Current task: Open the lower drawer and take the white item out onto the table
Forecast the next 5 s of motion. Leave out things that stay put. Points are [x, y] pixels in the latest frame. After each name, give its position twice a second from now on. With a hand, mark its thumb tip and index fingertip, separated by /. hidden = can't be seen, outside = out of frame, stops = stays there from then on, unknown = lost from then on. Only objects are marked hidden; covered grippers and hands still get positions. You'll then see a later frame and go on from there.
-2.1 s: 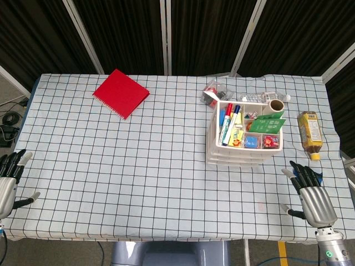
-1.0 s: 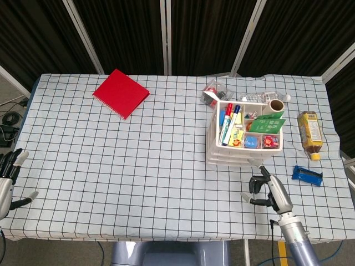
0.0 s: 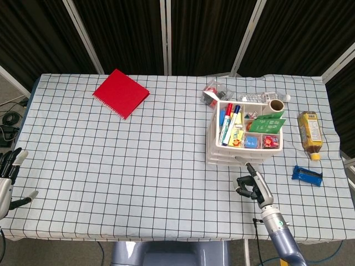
white desktop drawer organizer: [244, 134] [244, 134] [244, 133] [242, 136] [241, 137] stops
clear plastic drawer: [240, 142] [240, 142] [240, 142] [238, 146] [237, 149] [235, 155] stops
right robot hand: [235, 181]/[236, 157] [235, 176]/[237, 155] [230, 176]/[233, 155] [230, 177]/[234, 159] [229, 182]/[231, 164] [226, 191]/[227, 172] [228, 195]/[227, 175] [235, 194]/[237, 172] [246, 194]/[250, 168] [249, 195]/[249, 171] [248, 192]/[250, 172]

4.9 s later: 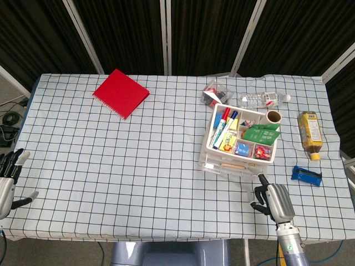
clear plastic drawer: [235, 154] [235, 161] [235, 167] [235, 169] [235, 169] [235, 173] stops
small white item with black loop: hidden [227, 161] [227, 165] [226, 167] [226, 167] [226, 171] stops
right robot hand: [248, 193]/[251, 170] [250, 190]/[246, 180] [252, 195]/[248, 186] [253, 199]/[249, 191] [252, 197]/[247, 185] [252, 199]/[248, 192] [252, 201]/[247, 187] [246, 200]/[243, 177] [240, 189]/[235, 172] [238, 186]/[229, 172] [236, 179]/[222, 166]

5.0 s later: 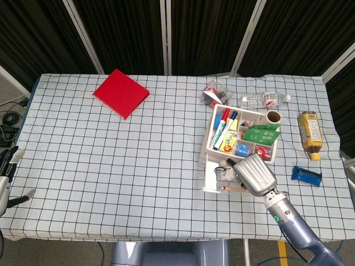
small white item with black loop: [226, 173] [226, 173] [226, 173] [226, 173] [226, 173] hidden hidden hidden hidden [191, 171] [191, 179]
right robot hand: [236, 179]/[222, 166] [233, 179]/[221, 168] [230, 179]/[219, 169] [227, 179]/[218, 171] [226, 180]/[219, 173] [225, 179]/[220, 174] [225, 179]/[220, 175] [222, 179]/[216, 175] [208, 175]/[202, 171] [199, 171]/[190, 166] [212, 176]/[205, 162]

